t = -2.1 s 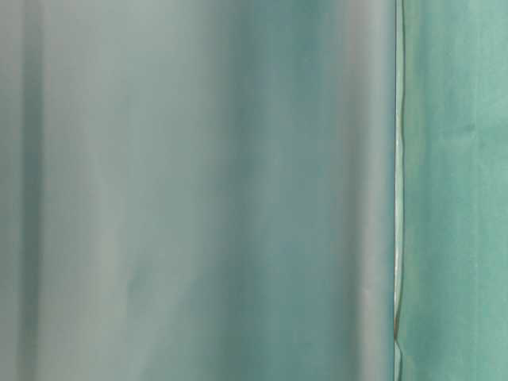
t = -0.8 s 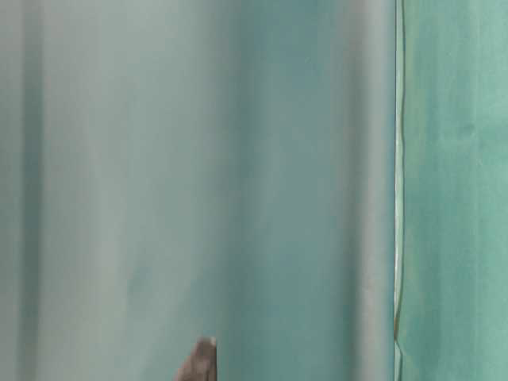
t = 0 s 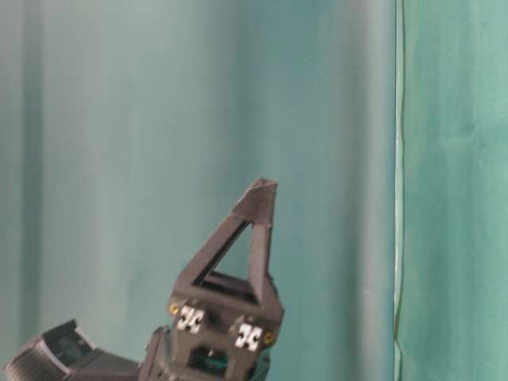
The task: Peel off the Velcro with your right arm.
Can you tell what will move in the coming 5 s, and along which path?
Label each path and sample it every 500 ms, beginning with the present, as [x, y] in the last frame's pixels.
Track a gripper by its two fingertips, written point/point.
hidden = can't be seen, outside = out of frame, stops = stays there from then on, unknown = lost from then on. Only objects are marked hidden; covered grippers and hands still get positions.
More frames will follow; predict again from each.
black Velcro strap: hidden hidden hidden hidden hidden hidden hidden [344, 168] [275, 184] [243, 187] [214, 190]
left gripper: [269, 182]/[264, 179] [316, 186]/[310, 182] [400, 204]/[381, 201] [478, 191]/[449, 193] [506, 182]/[498, 184] [506, 179]/[506, 181] [464, 177]/[462, 177] [390, 175]/[385, 173] [286, 189]/[280, 185] [248, 188]/[249, 187] [212, 186]/[220, 187]

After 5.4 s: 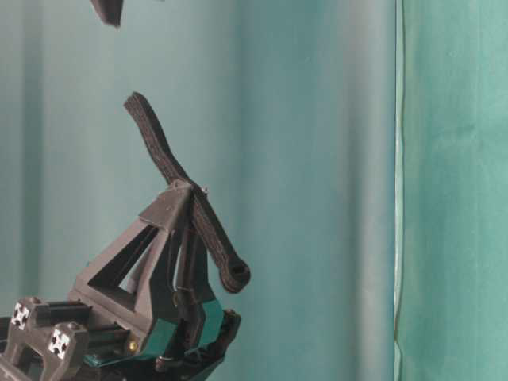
black Velcro strap: [190, 192] [192, 193] [194, 194] [196, 194] [197, 195] [197, 195] [197, 195] [198, 197] [199, 199] [203, 201] [206, 201]
left gripper: [183, 185]/[197, 188] [184, 185]/[199, 189] [186, 186]/[201, 190] [188, 187]/[202, 191] [189, 187]/[203, 191] [189, 187]/[203, 191] [189, 187]/[203, 191] [192, 188]/[206, 193] [194, 189]/[207, 193] [200, 191]/[213, 196] [203, 192]/[216, 197]
right gripper: [113, 25]/[160, 0] [123, 51]/[170, 28] [134, 77]/[181, 57] [144, 103]/[191, 85] [140, 94]/[186, 76] [142, 95]/[189, 77] [150, 101]/[198, 83] [145, 102]/[192, 82] [145, 104]/[197, 84] [150, 107]/[197, 89] [157, 108]/[200, 91]

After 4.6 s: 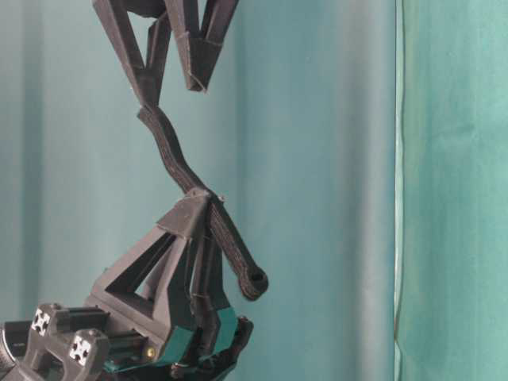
right gripper: [151, 108]/[197, 90] [158, 107]/[199, 91] [168, 104]/[195, 93] [170, 103]/[191, 95] [167, 103]/[187, 98] [164, 103]/[183, 102] [164, 105]/[176, 105] [163, 108]/[173, 108] [162, 111]/[170, 112] [166, 121]/[172, 122] [178, 144]/[185, 145]

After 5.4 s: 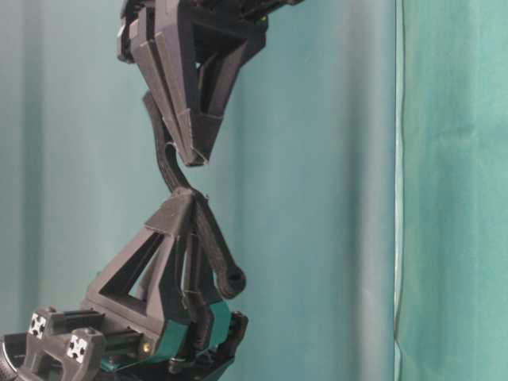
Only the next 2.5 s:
left gripper: [185, 190]/[199, 194] [175, 189]/[190, 193] [174, 190]/[189, 194] [169, 190]/[184, 193] [162, 189]/[178, 193] [160, 188]/[176, 192]
right gripper: [189, 164]/[197, 164] [207, 191]/[216, 190] [229, 207]/[237, 206] [242, 215]/[253, 214] [272, 217]/[282, 215] [289, 214]/[300, 211]

